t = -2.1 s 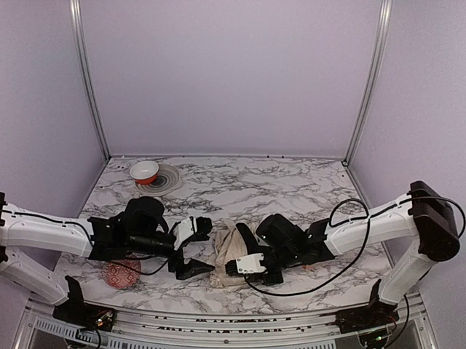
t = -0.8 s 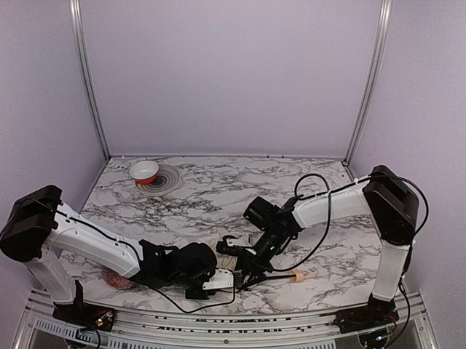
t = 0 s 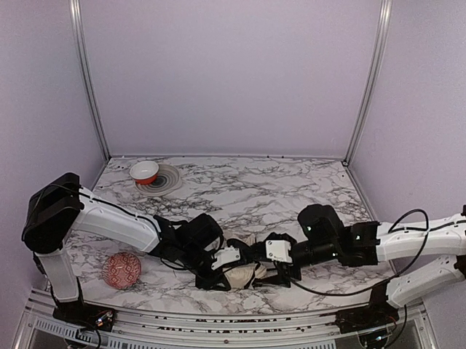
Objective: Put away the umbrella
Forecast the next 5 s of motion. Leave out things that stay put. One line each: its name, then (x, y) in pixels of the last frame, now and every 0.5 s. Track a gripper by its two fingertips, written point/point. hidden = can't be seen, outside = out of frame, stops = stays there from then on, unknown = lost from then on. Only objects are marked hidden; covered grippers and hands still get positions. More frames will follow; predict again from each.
robot's left gripper: (226, 283)/(227, 291) (230, 286)/(231, 292) (230, 287)/(231, 292) (207, 262)/(212, 287) (212, 264)/(214, 286) (217, 267)/(216, 295) (218, 273)/(218, 286) (223, 271)/(223, 282) (230, 267)/(231, 277) (234, 272)/(235, 280) (233, 273)/(234, 280)
robot's right gripper: (257, 280)/(256, 250) (253, 297)/(247, 268) (245, 283)/(243, 271) (243, 285)/(241, 273) (235, 285)/(233, 275) (230, 286)/(229, 278) (233, 288)/(231, 279) (249, 260)/(250, 245) (264, 273)/(263, 248) (256, 285)/(251, 257) (254, 280)/(250, 266)

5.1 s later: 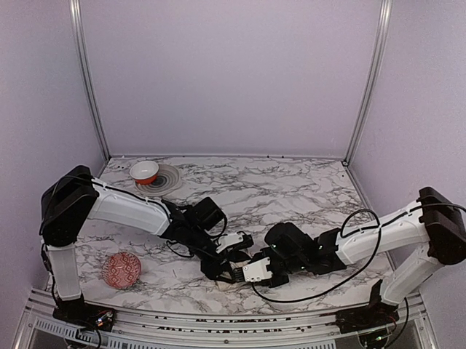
beige folding umbrella: (250, 270) (249, 271) (246, 271) (245, 272) (245, 271) (246, 266) (246, 256) (232, 219) (234, 170) (233, 144) (231, 139)
robot's left gripper: (230, 270)/(232, 282) (204, 239)/(210, 265) (214, 261)/(215, 296) (215, 258)/(217, 291) (223, 267)/(225, 286) (227, 273)/(227, 278) (224, 257)/(227, 264) (212, 213)/(216, 221) (208, 174)/(213, 183) (209, 147)/(217, 153) (209, 146)/(218, 151)
robot's right gripper: (253, 279)/(250, 265) (248, 281)/(245, 269) (242, 281)/(240, 271) (241, 280)/(239, 271) (242, 278)/(241, 269) (248, 276)/(247, 265) (255, 252)/(262, 224) (267, 204)/(284, 179) (258, 211)/(268, 190) (232, 208)/(240, 198) (212, 187)/(219, 182)

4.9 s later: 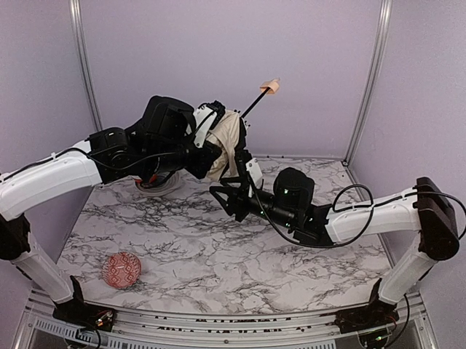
beige folding umbrella: (231, 138) (231, 142) (230, 154) (229, 176) (227, 189) (227, 191) (226, 187) (219, 180) (219, 167) (229, 148) (239, 163)
robot's left gripper: (209, 146)/(218, 151) (210, 148)/(218, 154) (212, 164)/(219, 170) (211, 173)/(218, 180) (201, 191)/(207, 199) (202, 190)/(208, 199) (203, 188)/(209, 196) (196, 182)/(202, 190) (193, 172)/(199, 178) (204, 149)/(210, 153) (213, 176)/(215, 185)
robot's right gripper: (211, 189)/(220, 182) (219, 180)/(223, 177) (247, 164)/(247, 164) (251, 180)/(252, 178) (273, 223)/(281, 202) (236, 219)/(241, 205) (217, 217)/(219, 210) (220, 213)/(220, 213) (224, 224)/(224, 224) (229, 210)/(229, 210) (233, 170)/(233, 170)

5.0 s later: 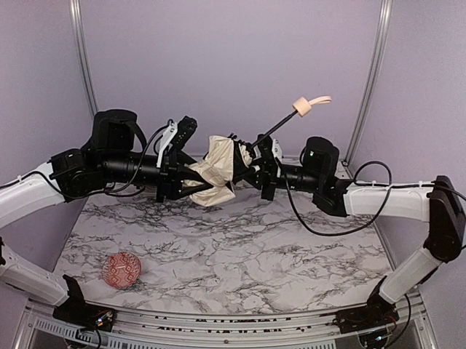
beige folding umbrella: (238, 161) (255, 187) (273, 217) (270, 272) (260, 274) (252, 272) (251, 272) (250, 273) (250, 273) (250, 273) (254, 277)
robot's left gripper: (211, 174)/(213, 182) (225, 201)/(225, 212) (246, 222)/(245, 234) (235, 270)/(232, 281) (224, 255)/(222, 265) (222, 269)/(222, 277) (227, 270)/(227, 278) (223, 267)/(224, 282) (223, 267)/(223, 275) (227, 270)/(227, 278) (229, 273)/(228, 282)
robot's right gripper: (234, 170)/(234, 170) (240, 171)/(240, 171) (250, 179)/(250, 179) (241, 236)/(241, 236) (234, 233)/(234, 233) (236, 256)/(236, 256) (238, 256)/(238, 256) (233, 263)/(233, 263) (232, 258)/(232, 258) (237, 261)/(238, 249) (268, 216)/(284, 189)

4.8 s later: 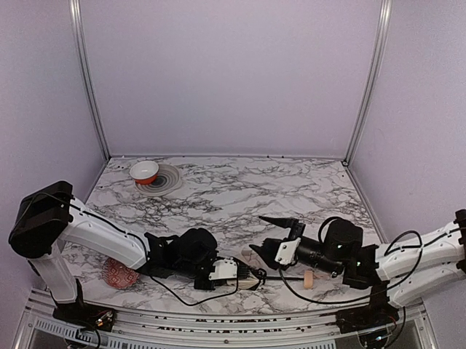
robot's right gripper: (251, 244)/(260, 217) (261, 193)/(274, 175) (252, 241)/(263, 235) (249, 259)/(260, 258) (244, 258)/(251, 259) (246, 254)/(246, 254) (247, 256)/(255, 258) (240, 254)/(250, 259) (238, 254)/(245, 258) (236, 251)/(236, 251) (230, 239)/(230, 239)

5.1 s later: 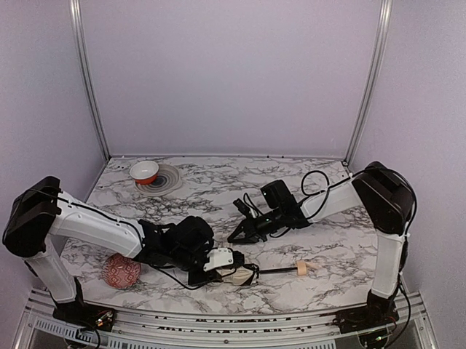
beige folding umbrella: (250, 270) (250, 264) (250, 265) (250, 267) (250, 270) (252, 270) (256, 273) (258, 278) (255, 274) (252, 267) (250, 261)
robot's left gripper: (223, 272)/(223, 281) (228, 271)/(229, 278) (230, 272)/(231, 278) (231, 278)/(232, 282) (230, 275)/(232, 281) (233, 275)/(233, 277) (239, 275)/(239, 278) (240, 280)/(240, 283) (237, 282)/(237, 284) (234, 281)/(234, 283) (227, 261)/(229, 264)
robot's right gripper: (230, 239)/(230, 239) (235, 237)/(235, 237) (233, 246)/(233, 246) (234, 254)/(234, 254) (236, 258)/(236, 258) (235, 257)/(235, 257) (243, 262)/(243, 262) (244, 276)/(244, 276) (244, 283)/(244, 283) (243, 286)/(243, 286) (252, 311)/(250, 308)

